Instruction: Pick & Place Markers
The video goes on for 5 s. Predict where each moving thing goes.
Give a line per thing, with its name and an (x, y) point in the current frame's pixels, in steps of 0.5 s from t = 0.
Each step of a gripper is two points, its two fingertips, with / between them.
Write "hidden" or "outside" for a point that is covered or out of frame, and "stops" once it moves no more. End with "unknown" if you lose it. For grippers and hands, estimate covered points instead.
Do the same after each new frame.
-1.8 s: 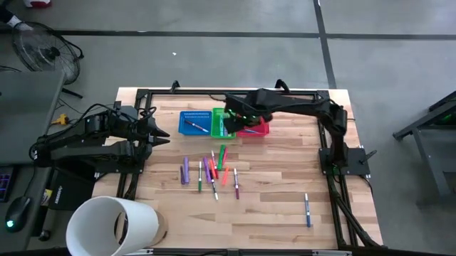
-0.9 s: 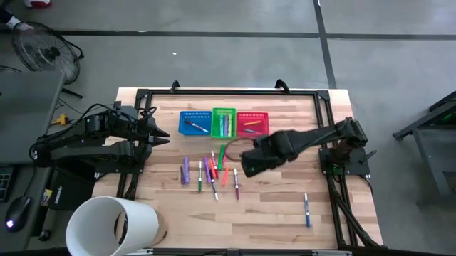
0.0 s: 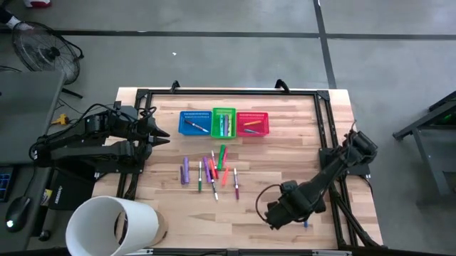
robot's left gripper: (170, 136)/(170, 141) (170, 136)/(170, 141) (170, 136)/(170, 141) (170, 136)/(170, 141) (170, 136)/(170, 141) (170, 136)/(170, 141) (170, 136)/(170, 140) (170, 136)/(170, 140) (176, 136)/(176, 141) (188, 143)/(187, 147) (202, 128)/(202, 133)
robot's right gripper: (293, 211)/(301, 210) (299, 216)/(307, 215) (300, 213)/(308, 212) (304, 212)/(312, 211) (303, 213)/(310, 211) (303, 213)/(305, 212) (303, 212)/(304, 212) (298, 210)/(299, 210) (283, 194)/(284, 194) (258, 166)/(259, 165) (223, 134)/(224, 134)

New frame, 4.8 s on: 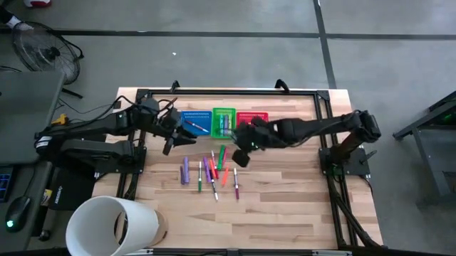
blue and white marker: hidden (218, 128) (214, 126) (211, 122) (208, 118) (203, 117) (197, 118) (190, 119) (195, 124) stops
robot's left gripper: (197, 138)/(196, 142) (209, 121)/(208, 125) (214, 118)/(214, 122) (214, 119)/(214, 120) (213, 115)/(214, 116) (196, 96)/(197, 96) (193, 102)/(193, 102) (185, 111)/(185, 110) (187, 115)/(187, 114) (187, 116)/(188, 113) (188, 116)/(191, 111)
robot's right gripper: (236, 143)/(236, 142) (215, 127)/(216, 126) (213, 128)/(213, 127) (212, 128)/(212, 127) (217, 125)/(220, 120) (243, 120)/(249, 115) (246, 122)/(252, 117) stops

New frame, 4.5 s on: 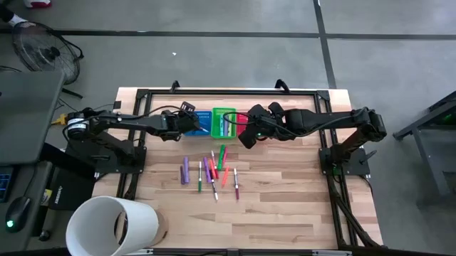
robot's left gripper: (187, 116)/(188, 113) (188, 116)/(191, 111) (196, 100)/(201, 99) (206, 102)/(208, 107) (200, 118)/(198, 126) (197, 130)/(193, 137) (196, 132)/(192, 140) (196, 133)/(192, 140) stops
robot's right gripper: (247, 124)/(253, 118) (247, 124)/(253, 119) (251, 132)/(257, 127) (250, 137)/(256, 133) (239, 162)/(246, 160) (230, 174)/(235, 173) (223, 169)/(227, 168) (225, 173)/(229, 172) (233, 182)/(239, 180) (234, 188)/(242, 186) (240, 190)/(244, 189)

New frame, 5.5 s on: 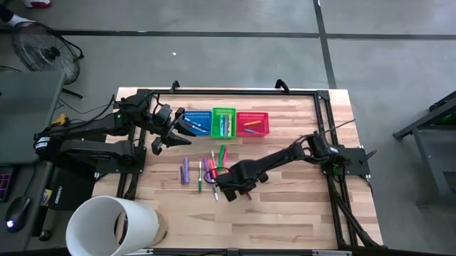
maroon and white marker: (242, 187) (245, 176) (240, 153) (235, 131) (229, 108) (222, 106) (216, 107) (214, 105) (208, 104) (200, 104) (194, 106)
robot's left gripper: (195, 136)/(191, 143) (196, 135)/(191, 142) (198, 125)/(195, 132) (202, 115)/(203, 121) (214, 109)/(215, 115) (215, 99)/(216, 105) (214, 97)/(215, 103) (215, 100)/(215, 101) (214, 98)/(215, 99) (204, 91)/(205, 92) (191, 98)/(191, 97)
robot's right gripper: (248, 190)/(249, 190) (250, 173)/(251, 172) (238, 137)/(238, 136) (241, 123)/(242, 122) (233, 111)/(233, 110) (226, 110)/(226, 109) (220, 111)/(220, 110) (218, 110)/(218, 109) (219, 109)/(219, 105) (255, 86)/(260, 78) (264, 81)/(270, 73)

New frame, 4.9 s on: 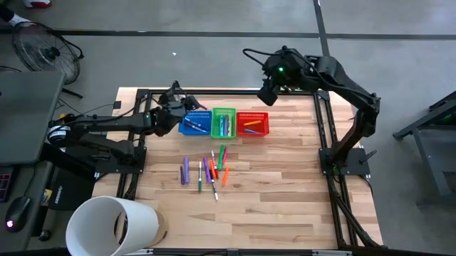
maroon and white marker: (194, 104) (196, 114) (197, 119) stops
robot's left gripper: (192, 96)/(193, 96) (191, 109)/(192, 108) (191, 115)/(192, 114) (190, 118)/(194, 113) (192, 106)/(196, 102) (201, 93)/(206, 94) (204, 100)/(205, 106) (178, 112)/(173, 120) (165, 120)/(159, 128) (161, 128)/(155, 136) (162, 130)/(155, 138)
robot's right gripper: (264, 80)/(269, 73) (264, 81)/(270, 73) (264, 81)/(270, 73) (264, 81)/(270, 73) (261, 87)/(266, 79) (255, 99)/(259, 92) (251, 104)/(256, 96) (239, 116)/(245, 110) (221, 141)/(228, 138) (217, 159)/(225, 157) (222, 166)/(230, 166)

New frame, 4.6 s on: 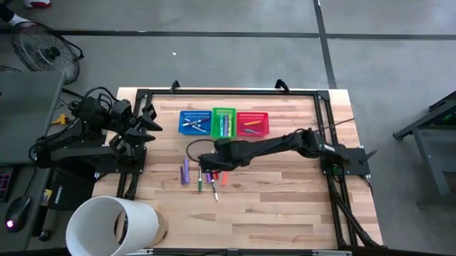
robot's left gripper: (162, 129)/(155, 137) (162, 131)/(155, 139) (165, 132)/(159, 140) (165, 132)/(159, 140) (166, 133)/(160, 141) (167, 134)/(161, 141) (167, 132)/(161, 140) (167, 132)/(162, 140) (169, 130)/(164, 138) (170, 123)/(167, 130) (171, 120)/(167, 127)
robot's right gripper: (217, 161)/(225, 160) (222, 166)/(230, 166) (222, 170)/(230, 170) (223, 176)/(231, 176) (226, 180)/(229, 180) (232, 181)/(233, 180) (242, 169)/(243, 169) (246, 149)/(247, 149) (251, 123)/(252, 122) (259, 103)/(259, 102) (256, 100)/(256, 98)

